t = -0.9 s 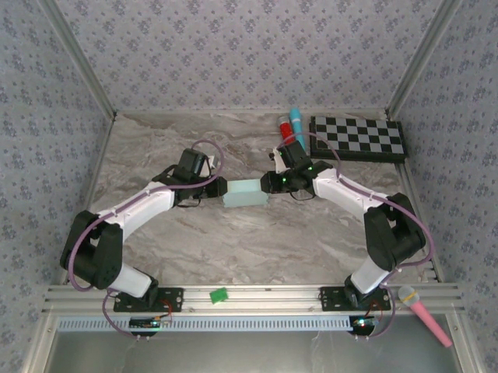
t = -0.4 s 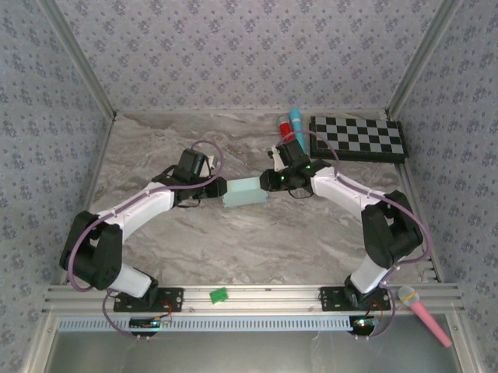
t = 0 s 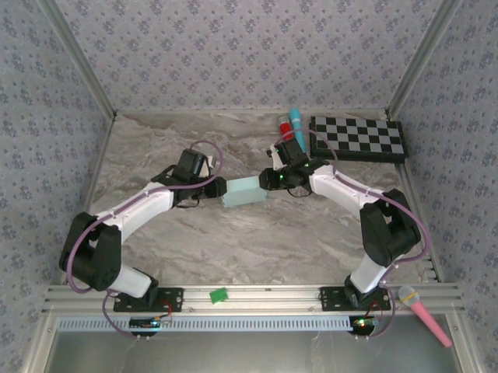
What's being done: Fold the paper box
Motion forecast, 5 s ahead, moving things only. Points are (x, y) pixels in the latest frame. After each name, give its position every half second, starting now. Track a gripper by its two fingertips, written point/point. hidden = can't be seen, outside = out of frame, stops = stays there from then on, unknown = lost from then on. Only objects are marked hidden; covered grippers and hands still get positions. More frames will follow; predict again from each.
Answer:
light blue paper box: (244, 191) (246, 192) (247, 191) (247, 191) (247, 192) (247, 192) hidden hidden (223, 168) (226, 171) (228, 171)
robot's left gripper: (216, 188)/(223, 188) (207, 176)/(227, 177) (224, 165)/(244, 182) (237, 173)/(248, 195) (239, 180)/(247, 195) (241, 183)/(246, 192) (230, 168)/(236, 178) (218, 162)/(223, 171) (220, 162)/(224, 171) (227, 165)/(230, 175) (226, 163)/(232, 179)
robot's right gripper: (263, 183)/(268, 183) (265, 184)/(274, 183) (281, 181)/(292, 181) (294, 193)/(306, 194) (295, 193)/(307, 194) (297, 193)/(309, 194) (297, 194)/(309, 195) stops

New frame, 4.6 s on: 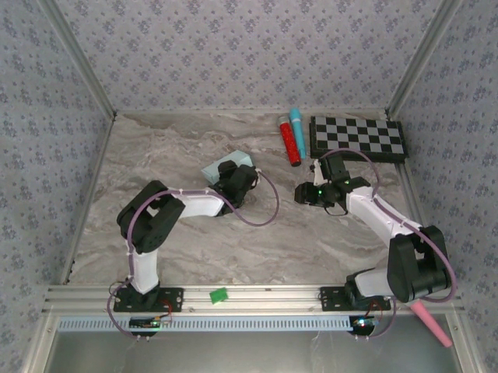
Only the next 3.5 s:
robot's left gripper: (227, 165)/(231, 176) (225, 163)/(233, 181) (224, 160)/(238, 182) (190, 156)/(214, 170) (140, 169)/(170, 170) (133, 184)/(162, 183) (144, 183)/(171, 183) (144, 178)/(170, 178)
robot's right gripper: (298, 196)/(310, 198) (298, 196)/(310, 198) (298, 197)/(310, 199) (303, 196)/(315, 198) (336, 192)/(349, 197) (353, 188)/(368, 194) (342, 181)/(357, 183) (337, 178)/(353, 178)

